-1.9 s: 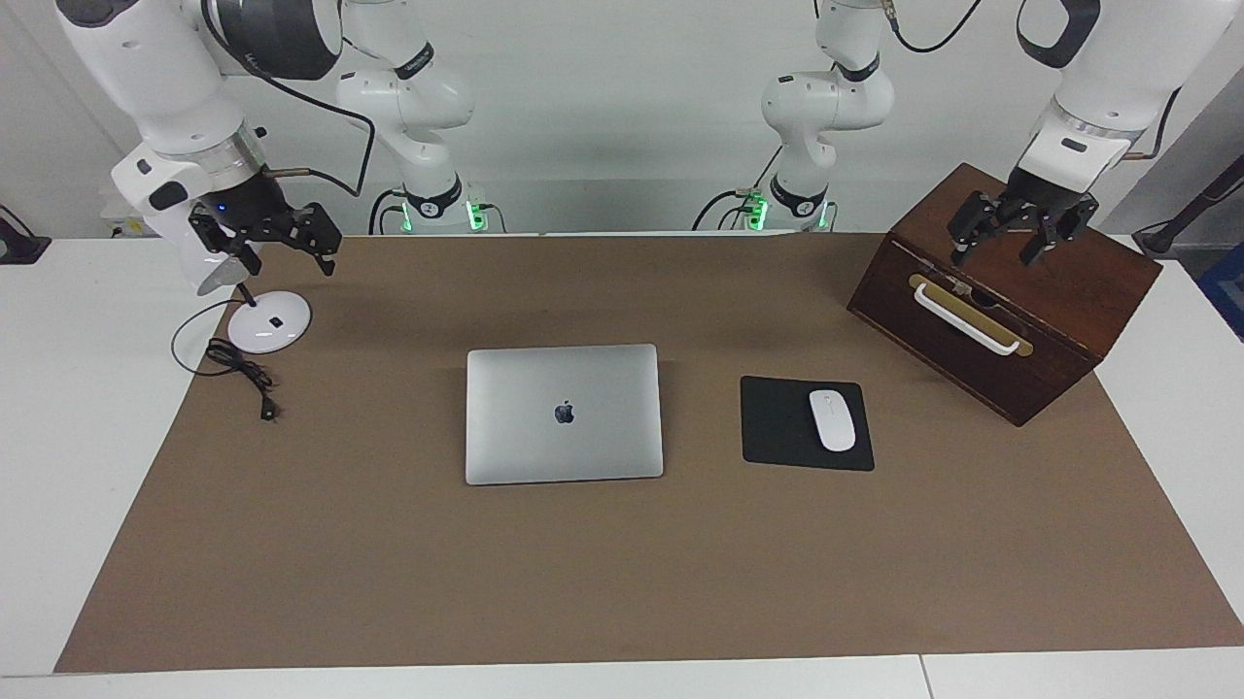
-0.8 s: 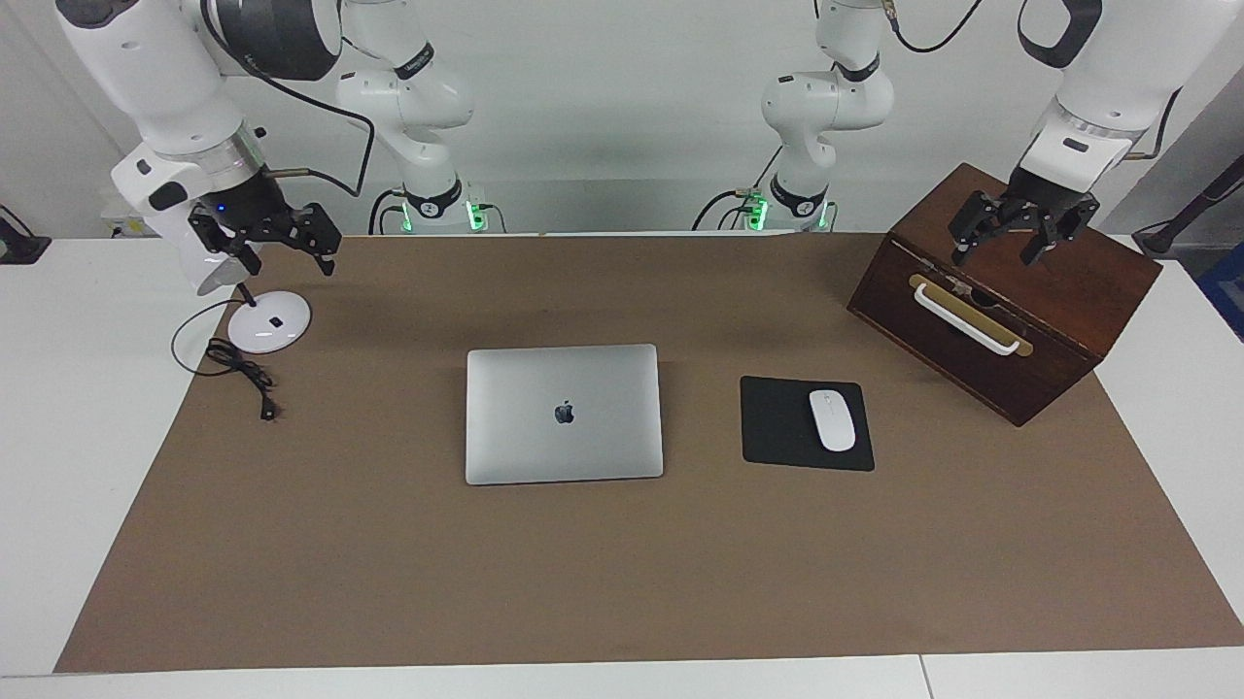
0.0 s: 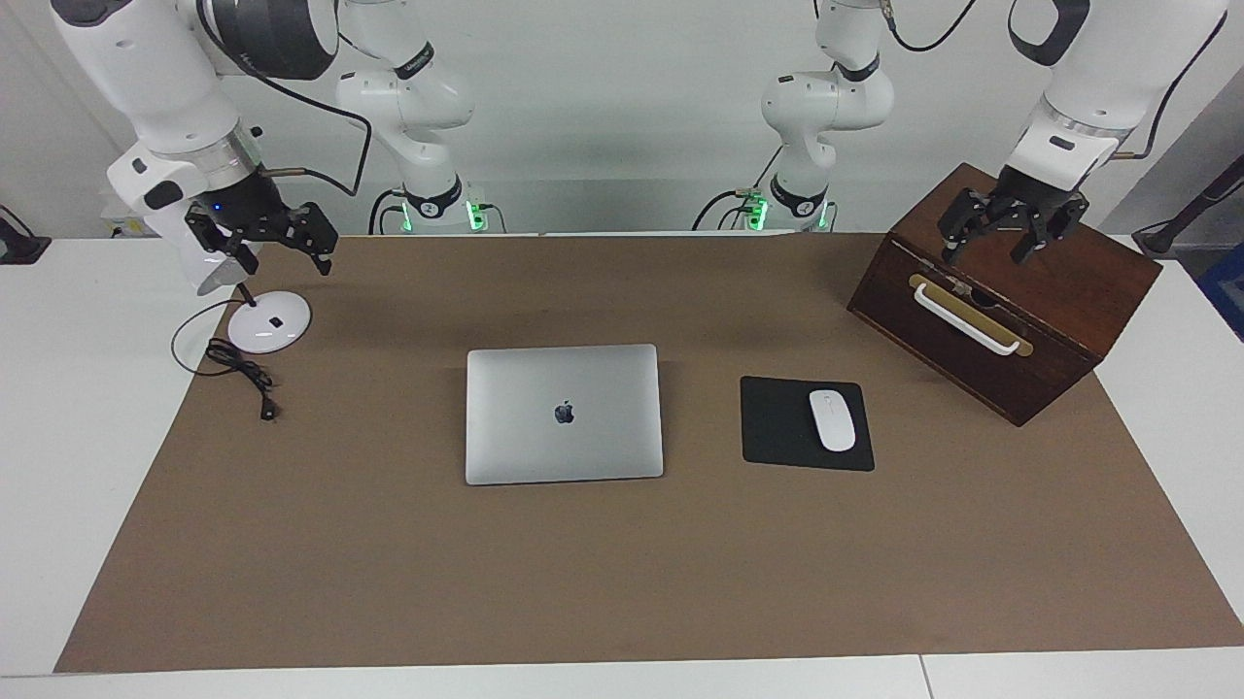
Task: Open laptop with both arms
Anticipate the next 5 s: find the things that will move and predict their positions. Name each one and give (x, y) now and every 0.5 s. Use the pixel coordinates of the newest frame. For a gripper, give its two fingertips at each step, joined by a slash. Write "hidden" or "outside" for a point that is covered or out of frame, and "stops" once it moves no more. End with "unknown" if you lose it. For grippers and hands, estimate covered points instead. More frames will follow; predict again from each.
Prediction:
robot's left gripper: (951, 258)/(1015, 257) (959, 264)/(1000, 261) (987, 271)/(988, 271) (1003, 283)/(1004, 283) (974, 307)/(975, 307) (871, 304)/(872, 304) (813, 296)/(813, 296) (772, 294)/(773, 294) (733, 306)/(733, 306) (692, 327)/(692, 327) (664, 327)/(665, 327)
robot's right gripper: (256, 269)/(323, 270) (256, 269)/(323, 269) (256, 269)/(323, 269) (257, 271)/(324, 272) (266, 290)/(331, 291) (311, 304)/(366, 305) (411, 316)/(461, 312) (490, 306)/(531, 300) (523, 301)/(545, 296) (546, 298)/(556, 297) (548, 307)/(556, 312)

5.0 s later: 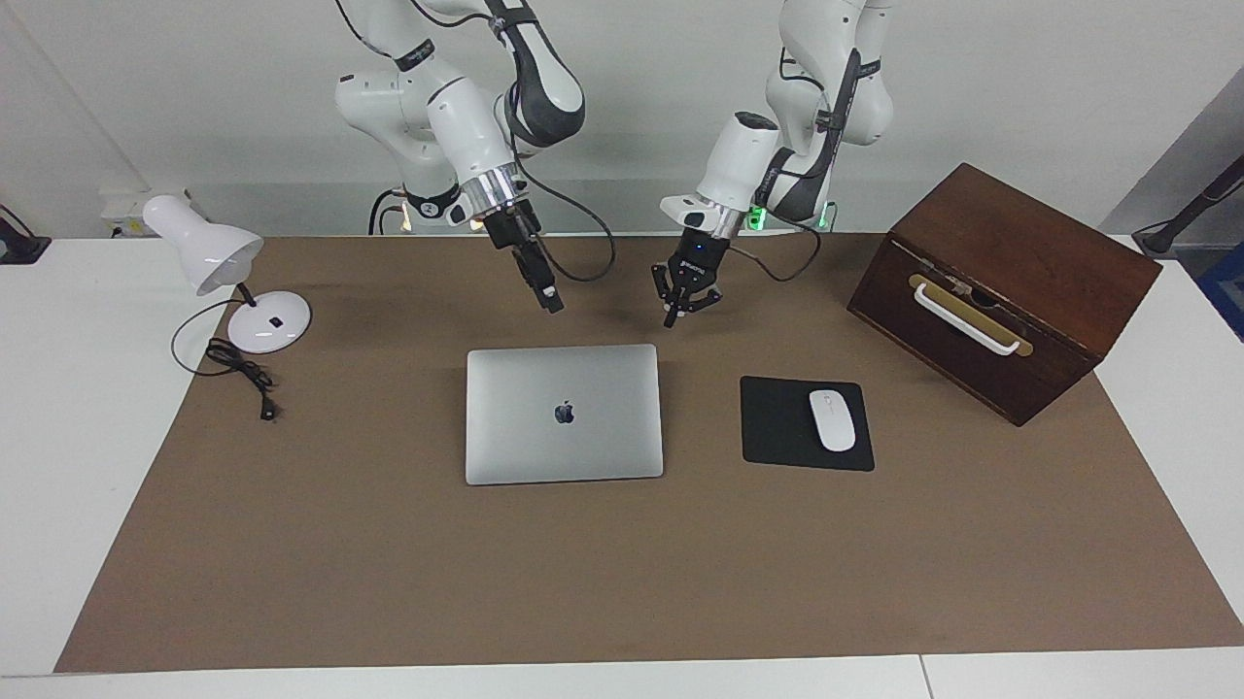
robot's left gripper: (667, 327)/(668, 328) (650, 334)/(650, 334) (644, 342)/(645, 342) (641, 350)/(641, 350) (641, 359)/(641, 359) (639, 367)/(640, 367) stops
robot's right gripper: (548, 307)/(557, 311) (545, 310)/(552, 316) (546, 319)/(555, 328) (548, 325)/(558, 336) (545, 338)/(556, 349) (543, 348)/(553, 360) (536, 354)/(545, 365) (538, 357)/(548, 369) stops

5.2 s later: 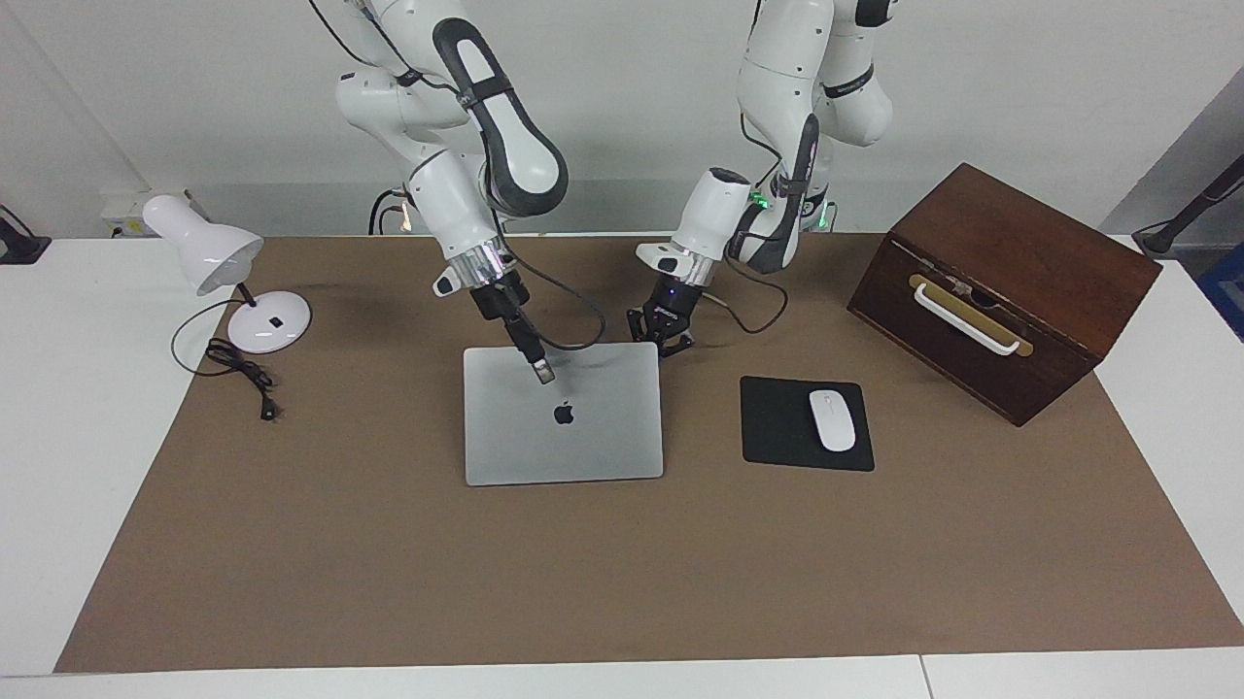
robot's right gripper: (540, 368)/(548, 381) (543, 371)/(552, 383) (544, 372)/(553, 383) (543, 373)/(557, 382) (546, 375)/(566, 381) stops

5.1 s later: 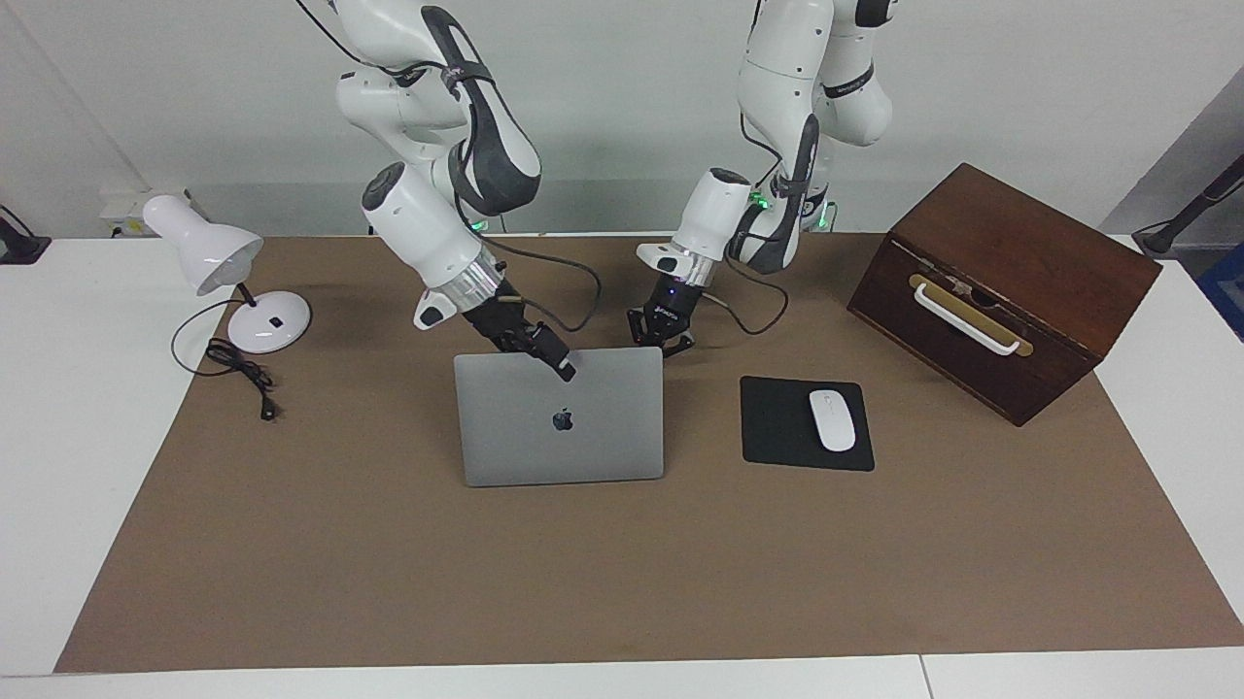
robot's right gripper: (535, 368)/(568, 377) (524, 373)/(559, 383) (509, 378)/(546, 389) (498, 385)/(537, 397) (482, 390)/(523, 402) (467, 399)/(510, 411) (454, 406)/(500, 418) (447, 413)/(493, 425) (435, 418)/(482, 430) (422, 426)/(471, 437) (381, 429)/(438, 436)

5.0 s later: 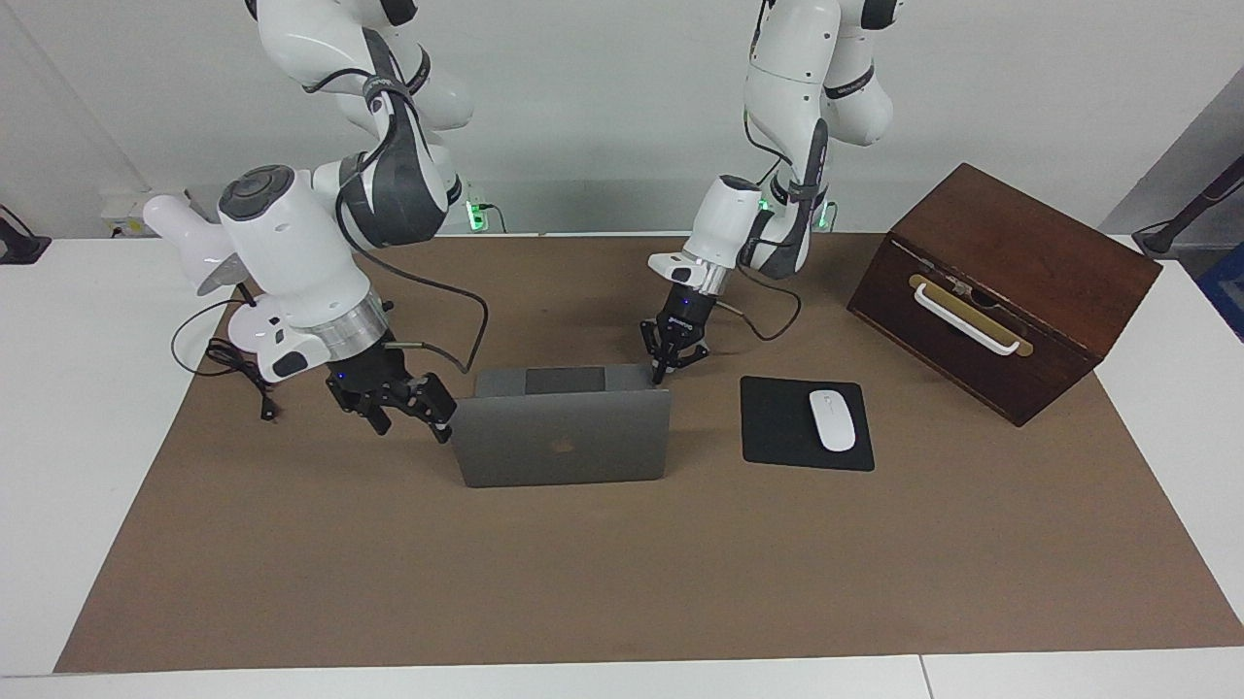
robot's left gripper: (657, 385)/(657, 385) (661, 387)/(662, 388) (674, 358)/(674, 359) (731, 336)/(731, 336) (837, 308)/(838, 309) (909, 283)/(941, 283) (937, 271)/(998, 268) (953, 271)/(1011, 265) (950, 271)/(1008, 265) (960, 272)/(1022, 263) (957, 272)/(1020, 263)
robot's right gripper: (385, 429)/(441, 437) (353, 418)/(417, 421) (301, 374)/(373, 376) (261, 342)/(333, 347) (252, 335)/(320, 341) stops

